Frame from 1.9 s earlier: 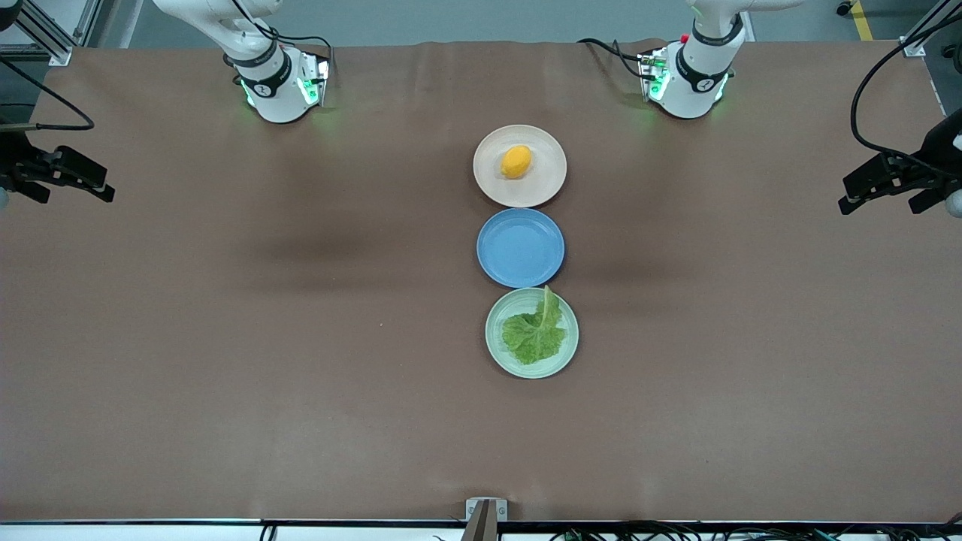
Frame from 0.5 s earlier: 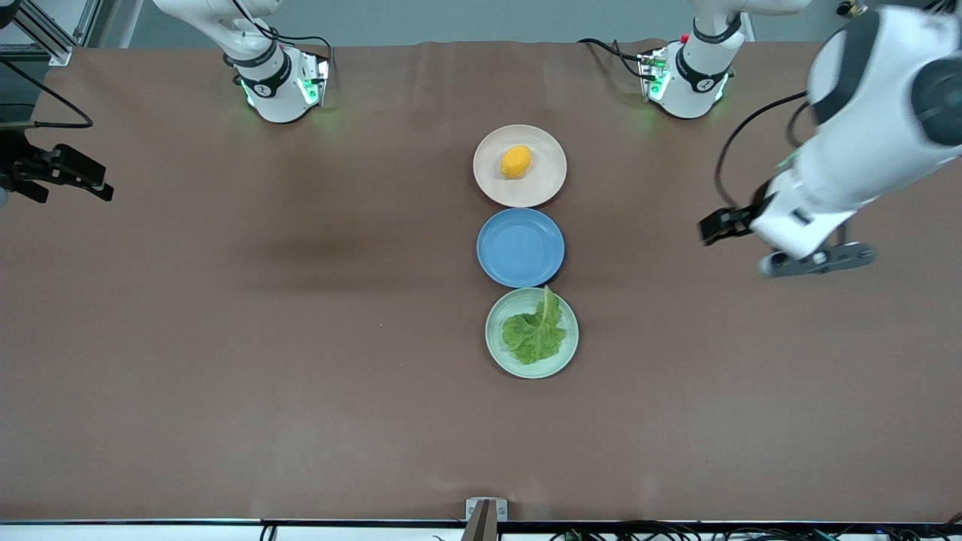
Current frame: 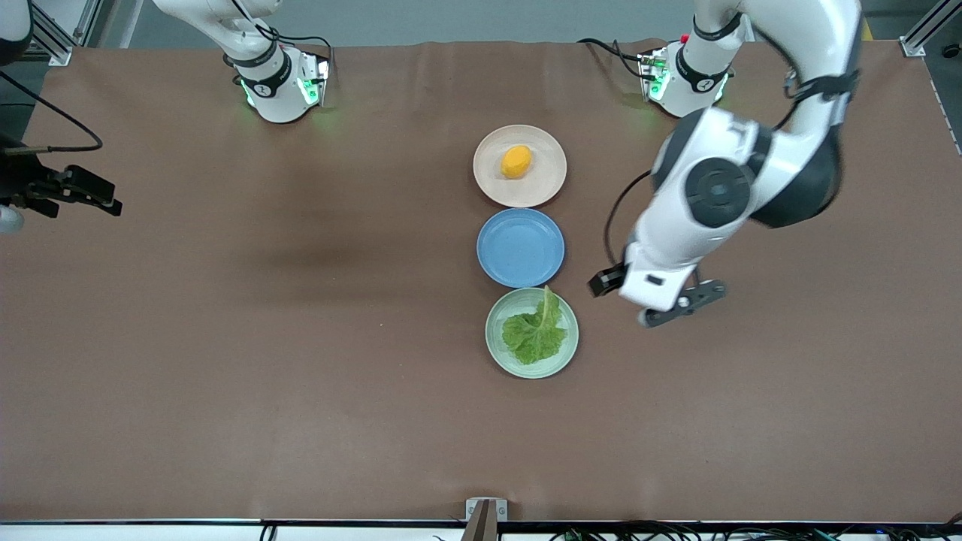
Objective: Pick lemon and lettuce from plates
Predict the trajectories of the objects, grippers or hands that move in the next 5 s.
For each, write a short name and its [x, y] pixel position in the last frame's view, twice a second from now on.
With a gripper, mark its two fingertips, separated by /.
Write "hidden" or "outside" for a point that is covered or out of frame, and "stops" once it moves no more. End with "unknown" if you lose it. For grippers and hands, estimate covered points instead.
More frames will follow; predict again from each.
yellow lemon: [516, 161] [516, 161] [516, 161] [516, 161] [516, 161] [516, 161] [516, 161] [516, 162] [509, 169] [487, 189] [429, 225]
green lettuce leaf: [534, 329] [534, 329] [534, 329] [534, 329] [534, 329] [534, 329] [534, 329] [544, 331] [575, 323] [643, 295] [680, 279]
robot's left gripper: [602, 291]/[647, 271] [533, 322]/[561, 290] [511, 330]/[531, 296] [514, 337]/[532, 305] [517, 336]/[531, 310] [520, 330]/[526, 318] [521, 328]/[524, 324] [521, 333]/[522, 331] [567, 321]/[568, 318] [653, 287]/[654, 284] [674, 278]/[675, 275]
robot's right gripper: [59, 211]/[117, 210] [102, 227]/[156, 226] [248, 193]/[296, 209] [408, 154]/[448, 174] [475, 151]/[507, 173] [496, 147]/[525, 168] [504, 154]/[531, 174] [504, 157]/[529, 175] [504, 156]/[523, 169] [493, 169]/[513, 181] [427, 221]/[452, 230]

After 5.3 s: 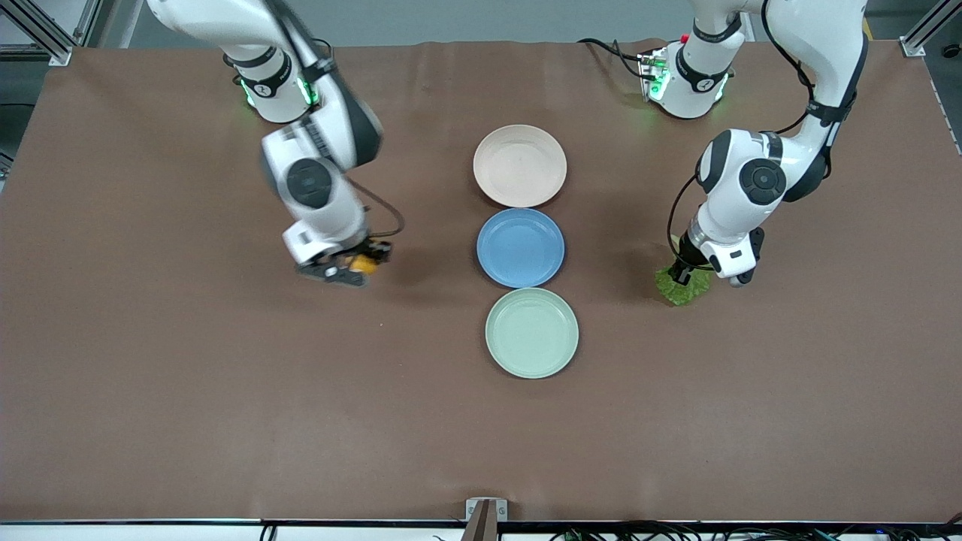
yellow lemon: [364, 260] [286, 278] [259, 290] [266, 288] [274, 285] stops
robot's left gripper: [673, 275]/[674, 273] [675, 278]/[676, 273] [680, 301]/[688, 272] [681, 314]/[702, 286] [690, 281]/[733, 279] [736, 247]/[786, 246] [771, 196]/[828, 196] [808, 190]/[868, 191] [829, 205]/[894, 207] [832, 207]/[898, 209] [835, 203]/[902, 205]
robot's right gripper: [350, 254]/[377, 260] [271, 275]/[297, 275] [245, 289]/[271, 286] [255, 287]/[279, 282] [261, 285]/[286, 280] [250, 284]/[288, 277] [165, 277]/[212, 271] [96, 252]/[149, 250] [65, 251]/[123, 248] [75, 240]/[131, 237] [68, 229]/[127, 227]

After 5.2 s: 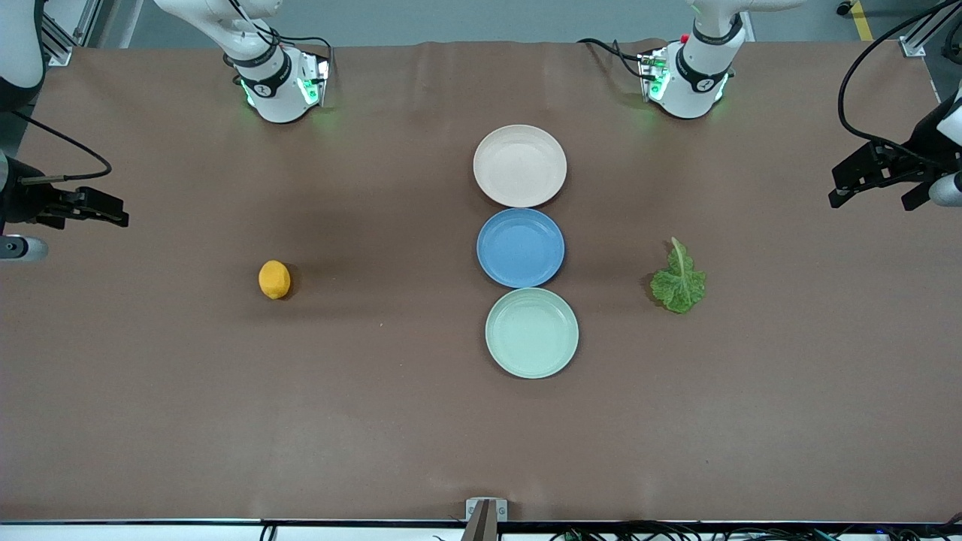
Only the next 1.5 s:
robot's right gripper: [66, 223]/[125, 221] [60, 210]/[120, 208] [44, 196]/[106, 195] [51, 192]/[111, 190]

